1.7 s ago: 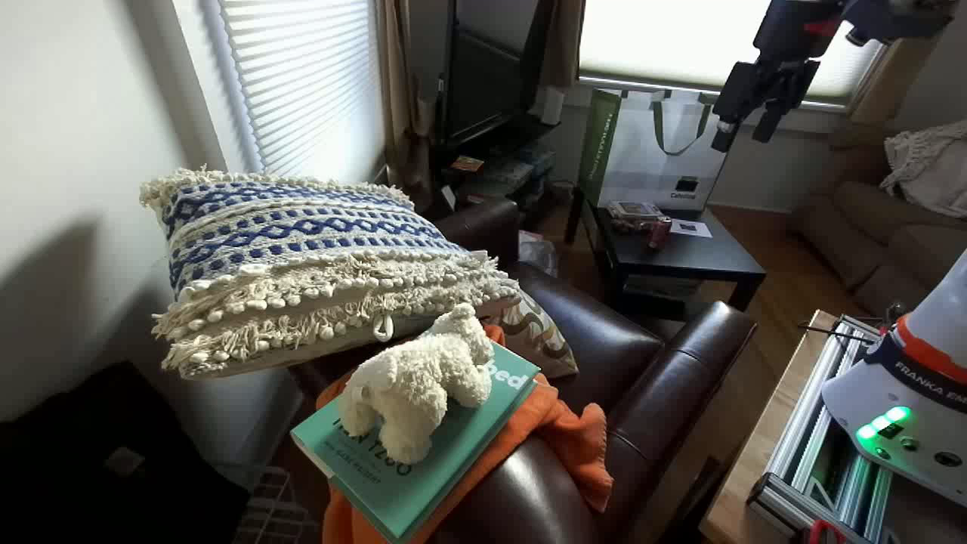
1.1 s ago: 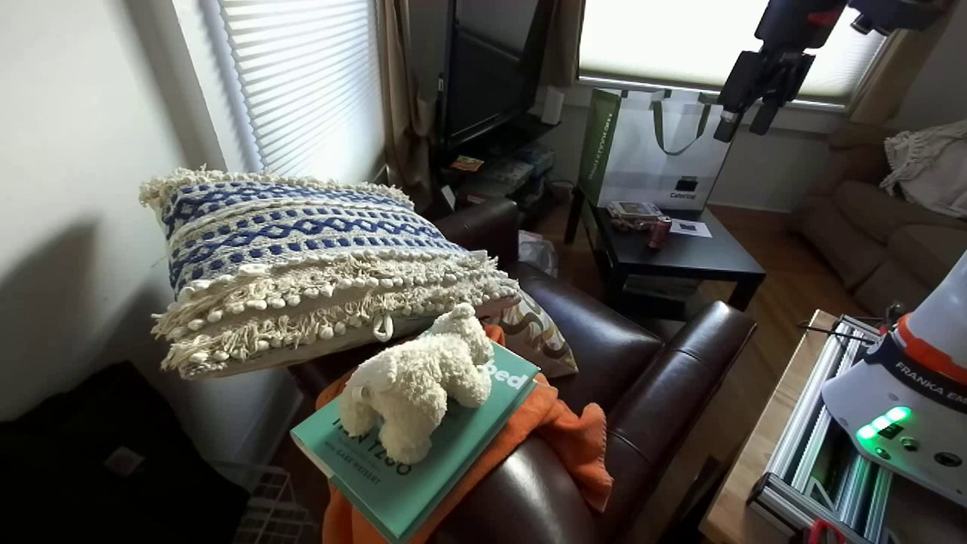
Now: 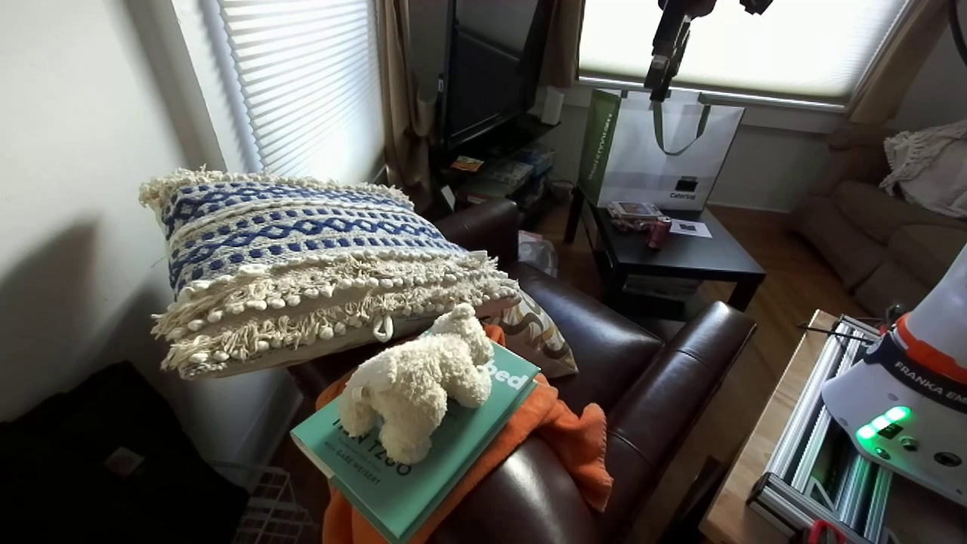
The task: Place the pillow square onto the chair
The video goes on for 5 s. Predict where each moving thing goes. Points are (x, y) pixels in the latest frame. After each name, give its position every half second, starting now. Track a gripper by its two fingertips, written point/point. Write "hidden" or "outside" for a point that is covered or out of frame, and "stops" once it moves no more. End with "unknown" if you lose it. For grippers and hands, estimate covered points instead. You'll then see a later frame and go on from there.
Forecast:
gripper: (657, 101)/(652, 91) (621, 110)/(618, 92) (570, 167)/(575, 143) (561, 172)/(568, 148) (538, 193)/(552, 175) (529, 202)/(545, 183) (529, 201)/(545, 182) (529, 201)/(545, 182) (526, 202)/(544, 183) (503, 217)/(515, 194) (494, 225)/(498, 200)

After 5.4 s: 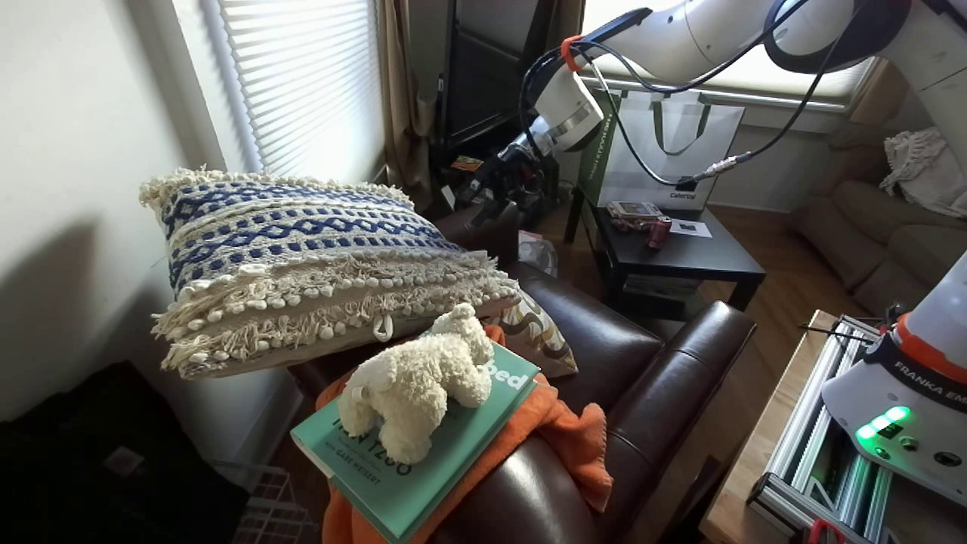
blue and white fringed pillow: (314, 272) (314, 272) (314, 272) (312, 274) (309, 275) (312, 270) (352, 249) (409, 222) (451, 211) (487, 209) (530, 201)
gripper: (475, 227)/(468, 203) (454, 246)/(441, 222) (448, 256)/(433, 232) (441, 261)/(434, 227) (436, 261)/(430, 229) (428, 241)/(427, 227) (426, 206)/(426, 202) (462, 176)/(462, 173) (520, 179)/(520, 176) (537, 177)/(536, 175) (573, 164)/(573, 163)

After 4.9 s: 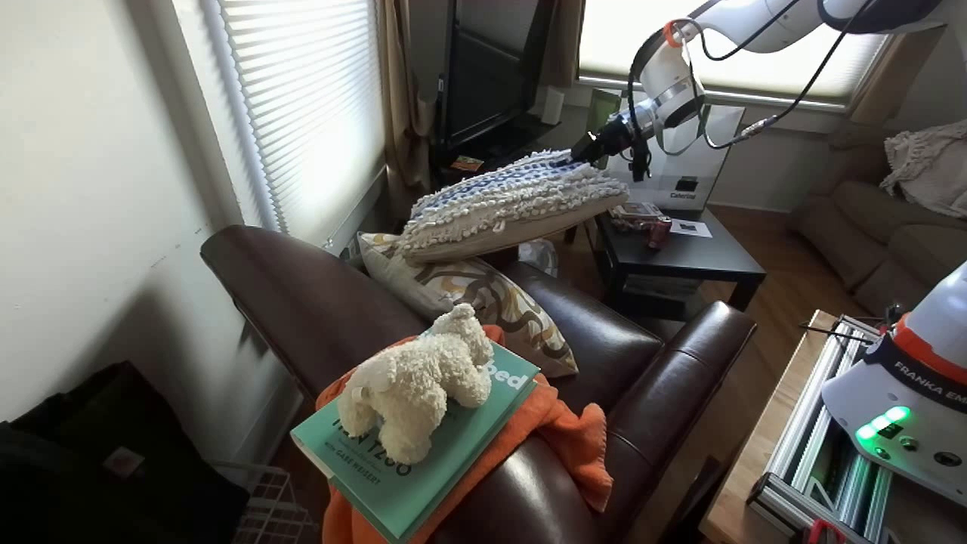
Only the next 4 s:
blue and white fringed pillow: (514, 207) (573, 184) (588, 186) (571, 197) (585, 201) (612, 255) (612, 262) (585, 274) (561, 282)
gripper: (560, 172)/(559, 170) (604, 137)/(603, 135) (602, 143)/(602, 142) (565, 180)/(564, 179) (594, 180)/(592, 179) (607, 173)/(605, 173) (607, 188)/(604, 188) (573, 206)/(570, 206) (528, 210)/(521, 210)

